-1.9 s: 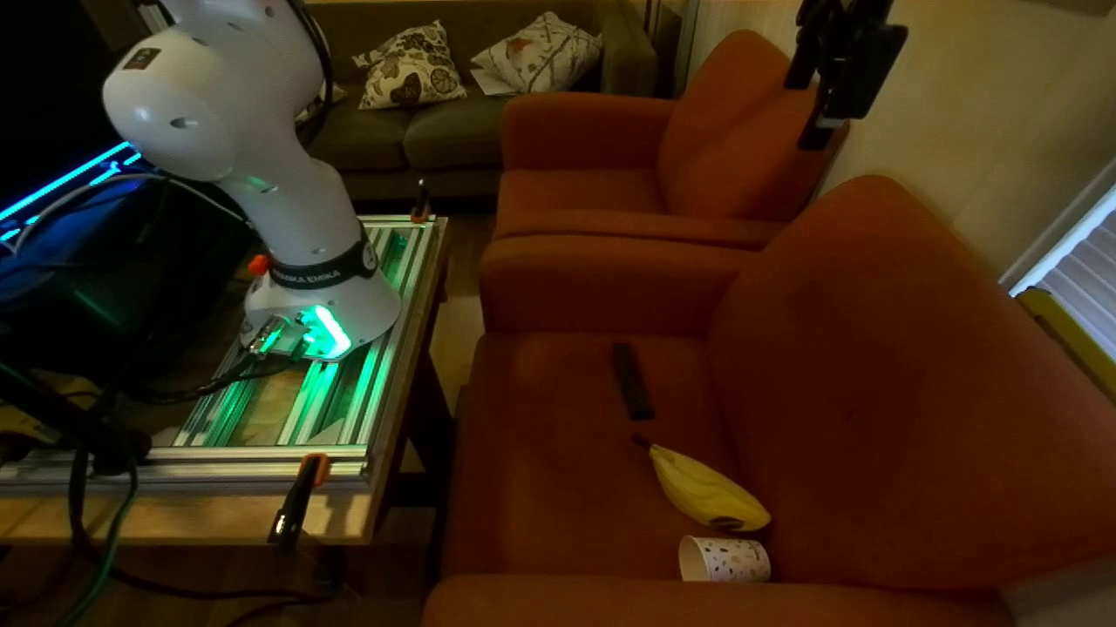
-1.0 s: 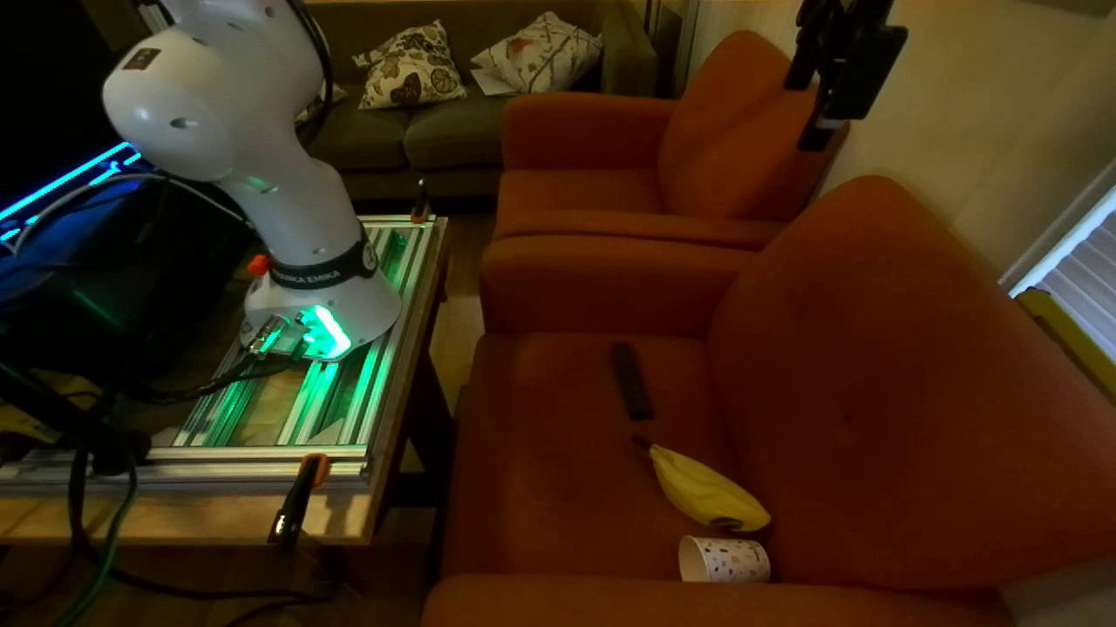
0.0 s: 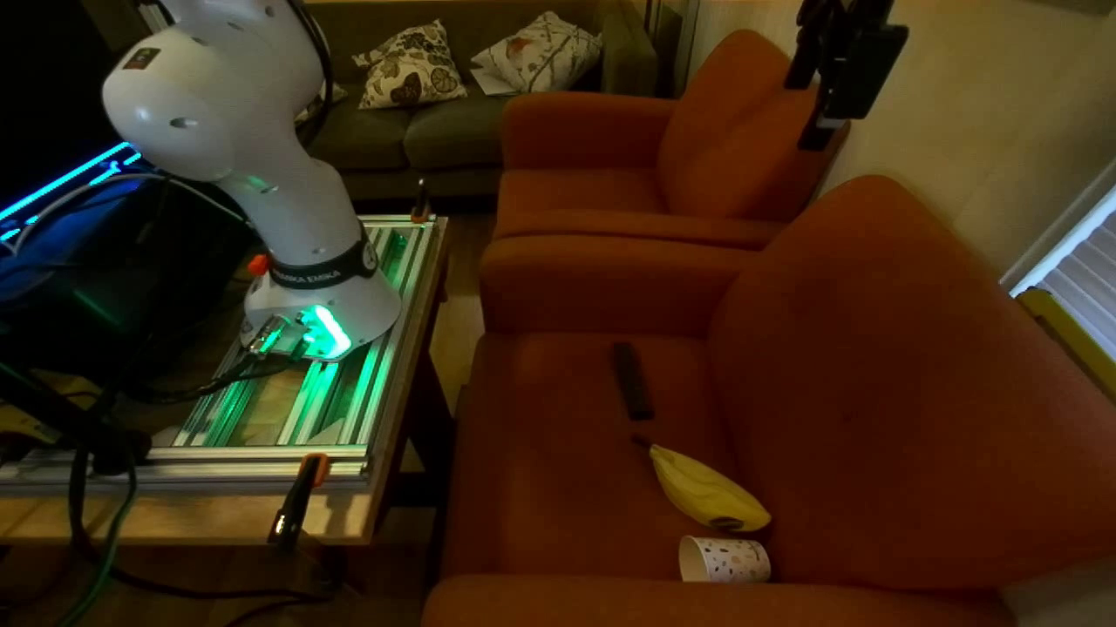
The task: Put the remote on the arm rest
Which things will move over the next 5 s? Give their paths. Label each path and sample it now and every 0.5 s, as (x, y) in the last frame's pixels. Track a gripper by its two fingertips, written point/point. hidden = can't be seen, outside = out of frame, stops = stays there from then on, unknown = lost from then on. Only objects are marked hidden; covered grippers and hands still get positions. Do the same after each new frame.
gripper: (812, 149)/(798, 94) (812, 149)/(798, 94) (810, 146)/(785, 94) (810, 147)/(785, 95) (808, 168)/(811, 116) (793, 227)/(811, 176) (742, 302)/(764, 253) (742, 302)/(764, 254) (711, 335)/(732, 289) (693, 388)/(710, 343) (685, 412)/(700, 367)

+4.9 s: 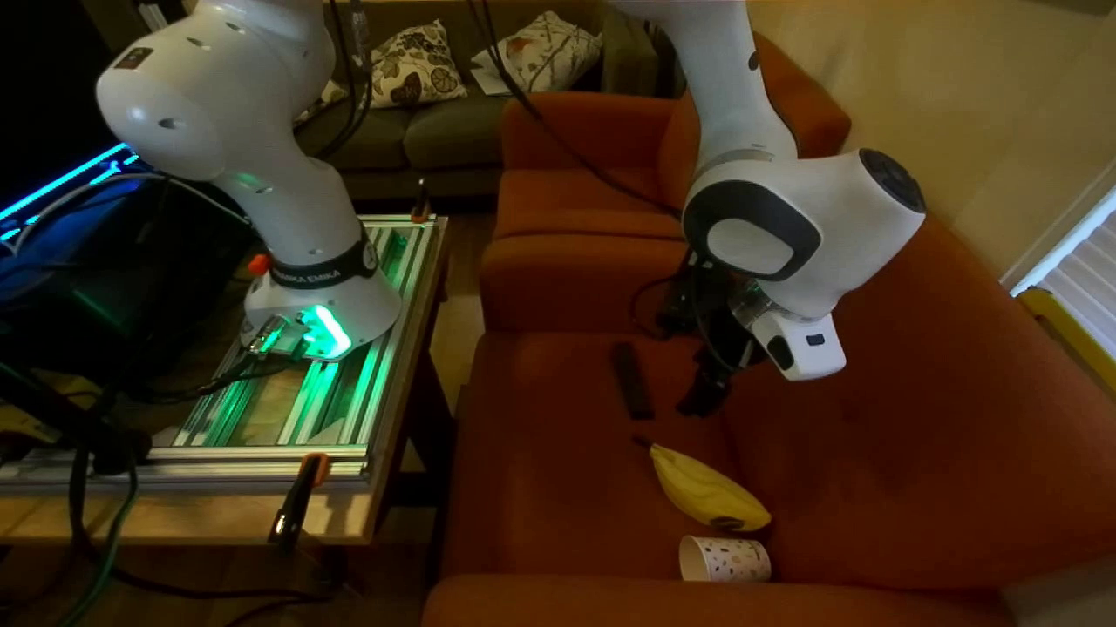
gripper: (683, 413)/(698, 367) (684, 412)/(699, 367) (658, 399)/(676, 363) (637, 371)/(651, 340) (636, 370)/(650, 338) (627, 371)/(644, 343) (635, 379)/(657, 351) (627, 380)/(652, 351) (615, 395)/(643, 367) (622, 402)/(649, 375) (632, 407)/(658, 380)

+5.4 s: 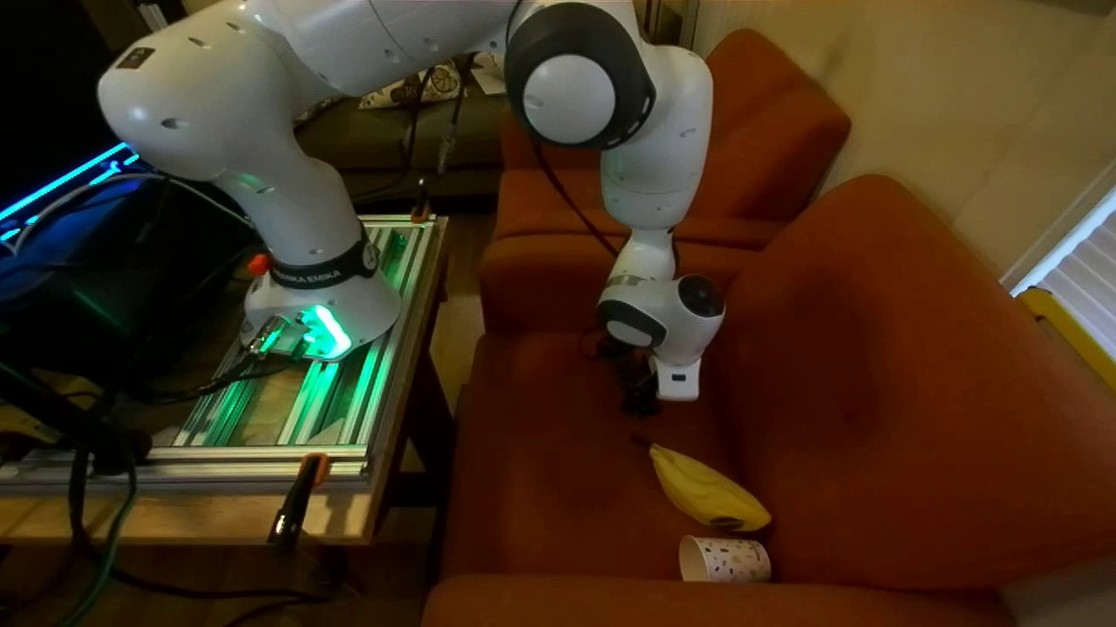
gripper: (635, 408)/(658, 384) (633, 406)/(659, 379) (633, 405)/(650, 387) (648, 395)/(652, 391) (658, 411)/(659, 411) (657, 406)/(670, 393) (630, 402)/(656, 377) (612, 398)/(639, 376) (618, 402)/(647, 380) (620, 407)/(648, 384) (630, 405)/(646, 392)

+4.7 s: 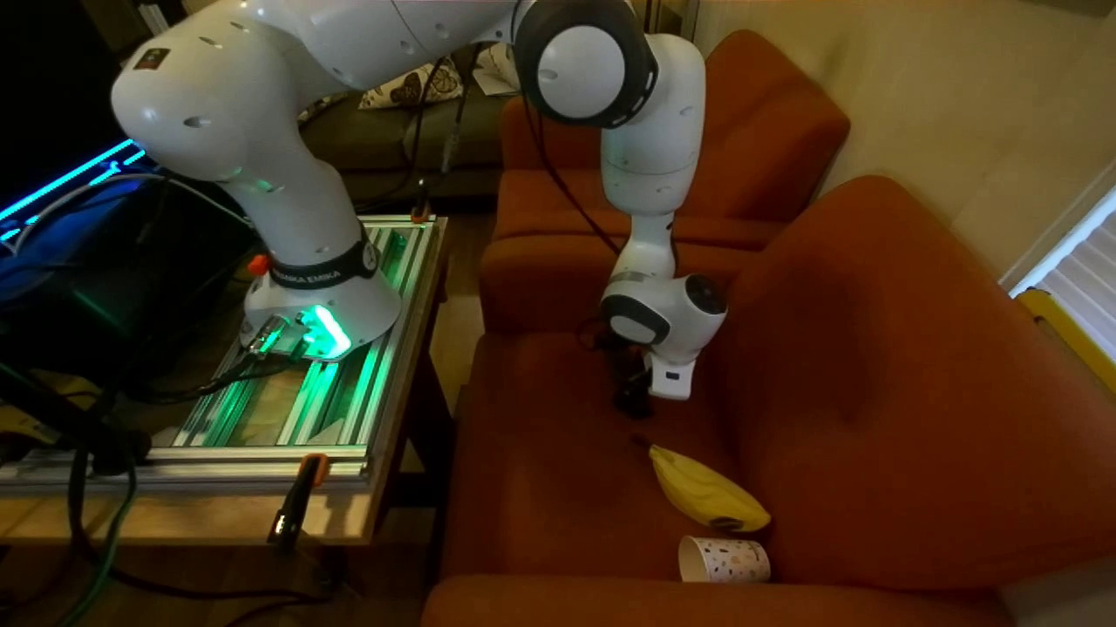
black remote control: (630, 381) (628, 385) (636, 393) (659, 410) (673, 425) (684, 433) (689, 449) (687, 458) (687, 462) (687, 487) (687, 511)
gripper: (623, 408)/(645, 390) (631, 405)/(646, 392) (638, 411)/(653, 399) (663, 428)/(678, 414) (687, 440)/(697, 422) (715, 447)/(720, 427) (709, 466)/(713, 444) (707, 478)/(711, 455) (706, 479)/(711, 456) (707, 511)/(712, 485) (710, 540)/(713, 509)

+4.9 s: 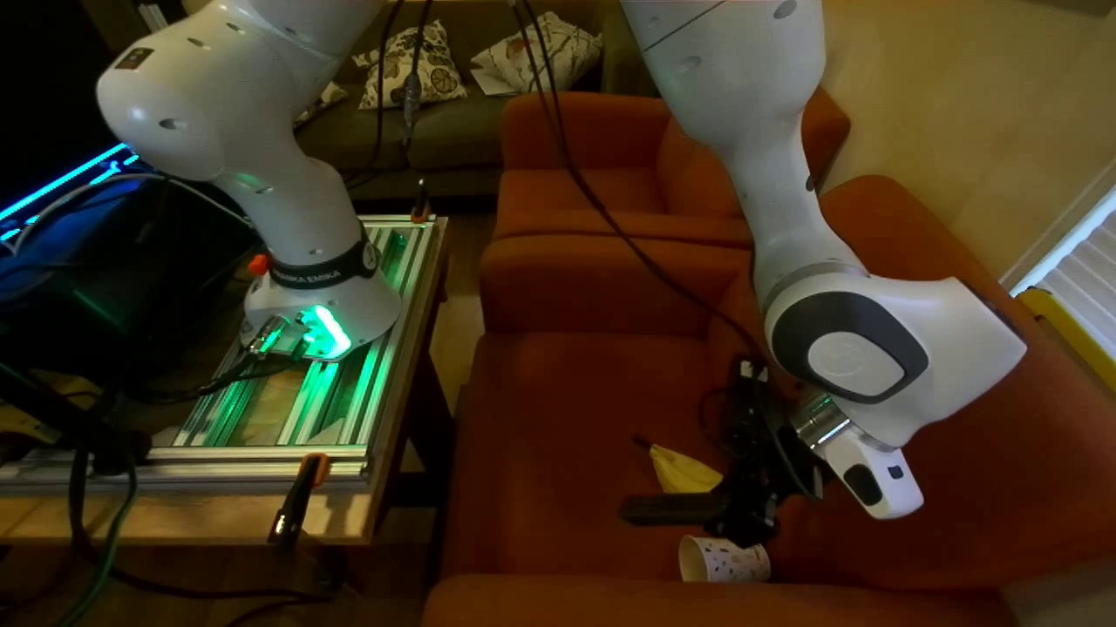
black remote control: (687, 509) (686, 527) (684, 546) (687, 568) (686, 585) (682, 598) (682, 607) stops
gripper: (710, 536)/(713, 506) (713, 568)/(712, 533) (703, 582)/(699, 543) (710, 602)/(704, 561) (711, 621)/(704, 578) outside/(702, 593) outside/(704, 604) outside/(705, 605) outside/(708, 587) outside/(721, 587) outside/(755, 561)

